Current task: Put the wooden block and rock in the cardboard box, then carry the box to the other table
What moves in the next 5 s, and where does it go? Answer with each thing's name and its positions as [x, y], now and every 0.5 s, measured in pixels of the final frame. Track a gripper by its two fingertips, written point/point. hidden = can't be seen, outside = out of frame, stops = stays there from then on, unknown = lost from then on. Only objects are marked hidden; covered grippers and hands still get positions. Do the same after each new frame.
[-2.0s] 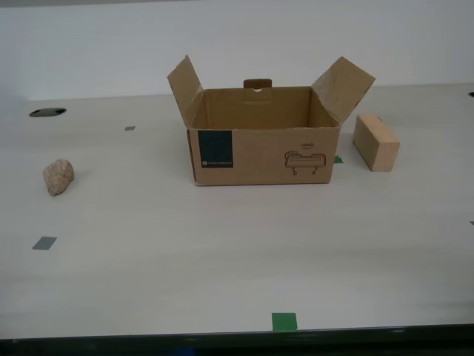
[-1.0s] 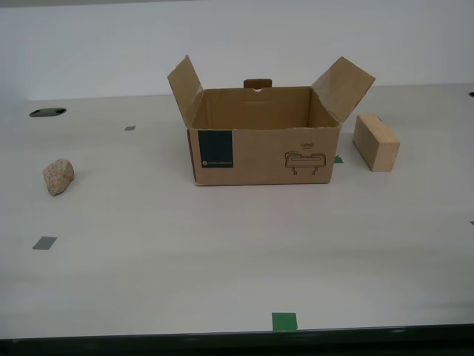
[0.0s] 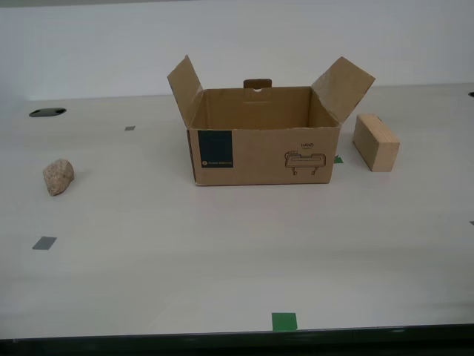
right gripper: outside outside outside outside outside outside outside [405, 25]/[455, 33] [391, 51]/[436, 57] [381, 74]/[422, 81] [378, 83]/[419, 90]

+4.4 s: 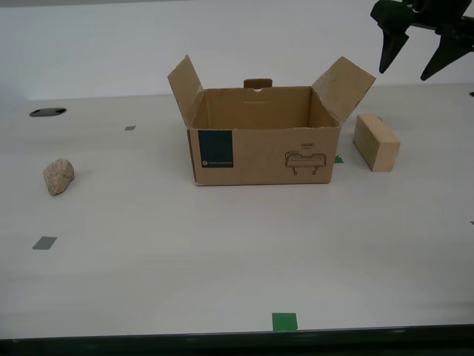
open cardboard box: [263, 133] [263, 133] [263, 133] [263, 133] [263, 133] [263, 133] [259, 133] [254, 133] [254, 133] [247, 132] [245, 131]
left gripper: outside outside outside [5, 99]/[44, 97] [19, 134]/[64, 133] [24, 146]/[72, 146] [25, 146]/[73, 146] [27, 149]/[74, 149] [36, 182]/[81, 181] [38, 186]/[83, 186] [39, 185]/[84, 185]
right gripper: [381, 73]/[423, 79] [379, 81]/[420, 88] [376, 89]/[417, 97] [374, 94]/[414, 102] [372, 94]/[412, 102] [368, 100]/[407, 109] [365, 110]/[403, 120] [363, 120]/[401, 130] [363, 119]/[401, 129] [361, 134]/[398, 142] [360, 137]/[396, 142]

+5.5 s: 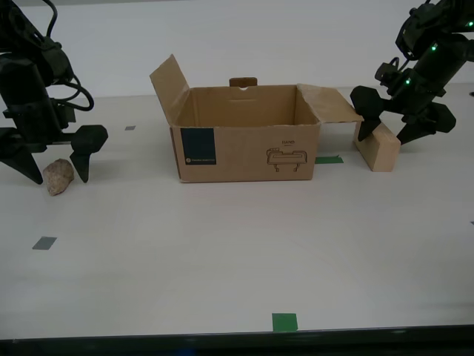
left gripper: [40, 184]/[85, 182] [43, 181]/[87, 179] [44, 179]/[88, 177] [45, 177]/[88, 176] [47, 175]/[85, 176] [49, 178]/[82, 179] [50, 181]/[82, 182] [51, 176]/[83, 178] [51, 176]/[83, 177] [52, 177]/[81, 179] [55, 176]/[79, 179]
right gripper: [360, 140]/[397, 145] [361, 142]/[398, 145] [364, 142]/[398, 142] [367, 142]/[398, 139] stops

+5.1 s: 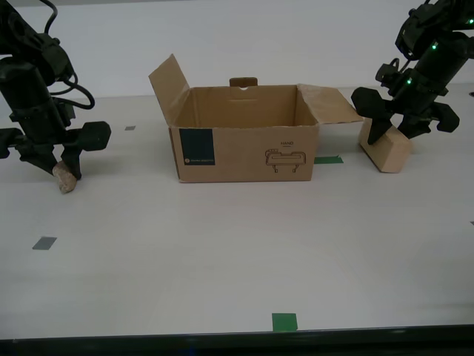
wooden block: [385, 144] [386, 143] [395, 121] [404, 98] [422, 46] [433, 12] [419, 1] [393, 0] [365, 0] [351, 0] [342, 0]
speckled brown rock: [65, 177] [67, 174] [57, 147] [46, 120] [37, 86] [37, 37] hidden hidden hidden [214, 3] [220, 18]
left gripper: [56, 176]/[78, 179] [59, 174]/[81, 177] [47, 146]/[72, 149] [35, 118]/[63, 121] [24, 83]/[55, 86] [24, 32]/[56, 37] outside outside outside outside [210, 16]/[237, 16]
right gripper: [370, 144]/[398, 139] [371, 143]/[399, 138] [379, 121]/[409, 115] [387, 99]/[419, 92] [402, 46]/[439, 37] [412, 10]/[452, 6] outside outside outside outside outside

